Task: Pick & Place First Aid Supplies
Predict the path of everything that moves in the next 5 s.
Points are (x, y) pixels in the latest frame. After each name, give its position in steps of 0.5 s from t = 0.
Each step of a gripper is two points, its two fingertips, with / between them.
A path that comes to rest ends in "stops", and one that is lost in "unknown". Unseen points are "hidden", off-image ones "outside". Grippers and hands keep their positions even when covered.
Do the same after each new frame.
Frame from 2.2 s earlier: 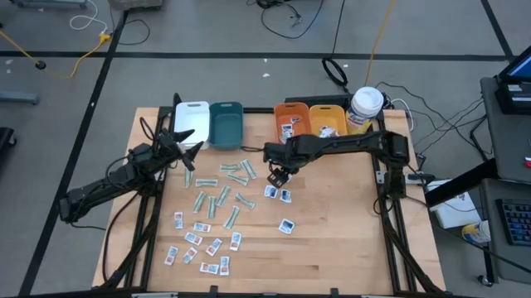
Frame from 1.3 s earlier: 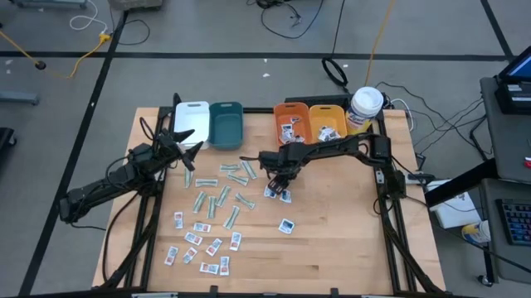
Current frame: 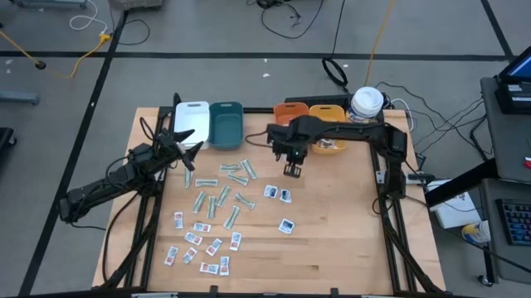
robot's right gripper: (295, 160)/(295, 160) (301, 138)/(301, 137) (295, 131)/(295, 131) (291, 135)/(292, 132) (292, 135)/(296, 127) (295, 136)/(303, 132) (285, 161)/(292, 155) (282, 184)/(289, 177) (281, 194)/(287, 188) (284, 199)/(289, 193) (286, 195)/(287, 194)

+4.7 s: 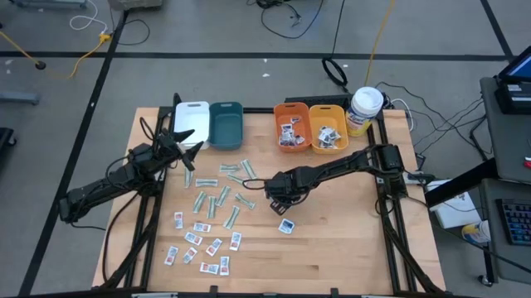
robot's right gripper: (284, 198)/(289, 192) (288, 193)/(289, 192) (293, 178)/(293, 178) (292, 158)/(292, 157) (296, 133)/(297, 132) (292, 123)/(292, 122) (292, 133)/(292, 132) (292, 134)/(294, 127) (292, 133)/(300, 126) (281, 149)/(291, 142) (272, 180)/(280, 170)

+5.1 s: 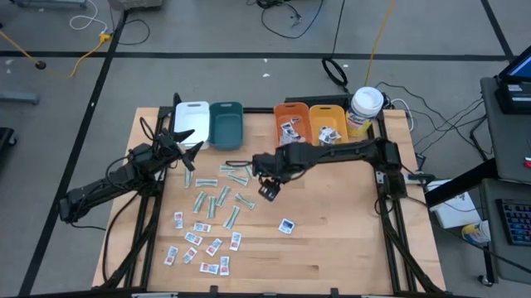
robot's right gripper: (271, 184)/(278, 173) (266, 194)/(272, 183) (270, 197)/(275, 187) (269, 192)/(270, 191) (272, 189)/(272, 189) (283, 180)/(283, 180) (289, 154)/(289, 154) (298, 126)/(298, 126) (290, 127)/(290, 127) (291, 129)/(295, 120) (293, 137)/(301, 129)

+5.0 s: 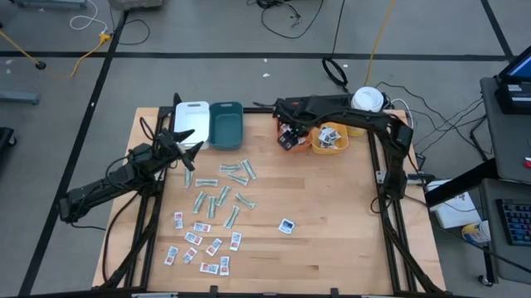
robot's right gripper: (293, 137)/(301, 129) (286, 171)/(293, 161) (287, 206)/(294, 195) (286, 222)/(292, 211) (285, 230)/(290, 219) (283, 229)/(284, 226) (290, 216)/(290, 216) (292, 190)/(292, 190) (297, 149)/(297, 149) (297, 124)/(297, 124) (292, 130)/(292, 129)

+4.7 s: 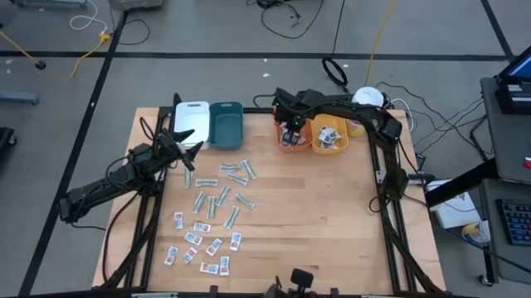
robot's right gripper: (293, 125)/(293, 125) (291, 134)/(292, 129) (273, 106)/(283, 90) (305, 105)/(319, 87) (327, 128)/(340, 111) (332, 137)/(343, 124) (335, 143)/(346, 129) (336, 148)/(347, 134) (337, 147)/(348, 133) (340, 142)/(351, 128) (340, 142)/(351, 128)

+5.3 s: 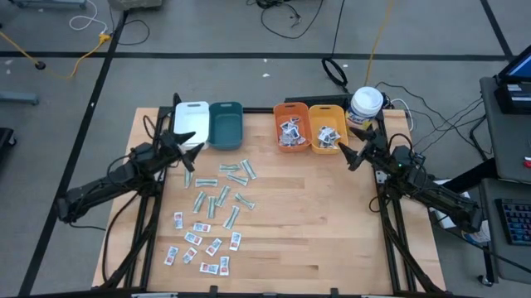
robot's left gripper: (196, 133)/(204, 143) (196, 137)/(205, 146) (203, 147)/(214, 155) (210, 169)/(224, 170) (207, 198)/(223, 199) (224, 225)/(240, 226) (223, 233)/(241, 236) (223, 237)/(241, 240) (225, 239)/(242, 242) stops

